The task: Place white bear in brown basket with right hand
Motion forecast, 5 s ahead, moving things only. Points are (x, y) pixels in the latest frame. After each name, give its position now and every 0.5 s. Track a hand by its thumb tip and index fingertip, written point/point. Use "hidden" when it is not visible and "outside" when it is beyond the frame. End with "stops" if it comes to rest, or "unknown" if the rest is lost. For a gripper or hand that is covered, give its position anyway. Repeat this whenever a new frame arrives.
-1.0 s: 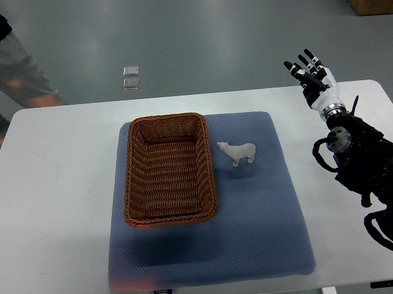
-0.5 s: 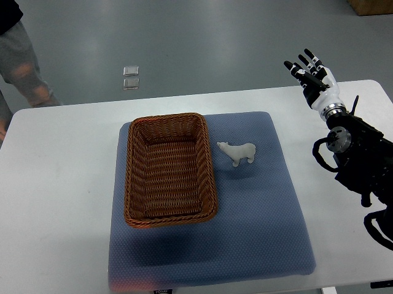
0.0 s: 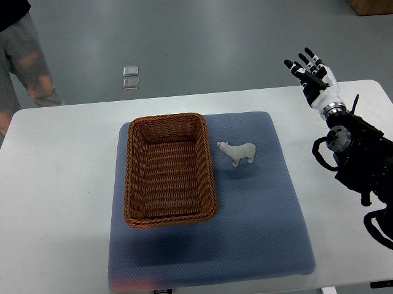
white toy bear: (238, 153) (238, 153) (238, 153) (238, 153) (238, 153) (238, 153) (238, 153) (238, 153) (238, 153) (240, 149) (233, 139)
black and white robot hand: (286, 62)/(306, 49) (285, 58)/(306, 45) (273, 80)/(276, 61) (262, 102)/(246, 77) (250, 124)/(216, 93) (253, 143)/(222, 114) (245, 159)/(217, 132) (241, 161)/(216, 139) (243, 160)/(223, 142) (246, 156)/(230, 138) (239, 145)/(223, 128)

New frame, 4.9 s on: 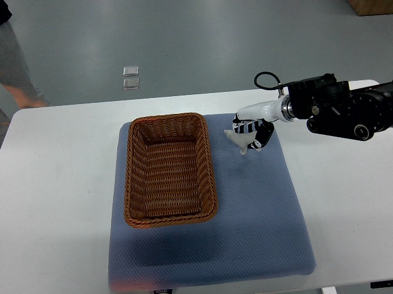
white toy bear: (244, 140) (194, 133) (154, 129) (162, 137) (170, 144) (171, 152) (168, 161) (170, 167) stops
black and white robot hand: (249, 146)/(235, 129) (202, 139)/(183, 122) (164, 135)/(142, 118) (172, 143)/(151, 126) (179, 151)/(160, 135) (179, 158)/(161, 143) (177, 167)/(158, 151) (180, 174)/(159, 159) (171, 164)/(136, 142) (164, 108)/(142, 67) (202, 85)/(205, 51)

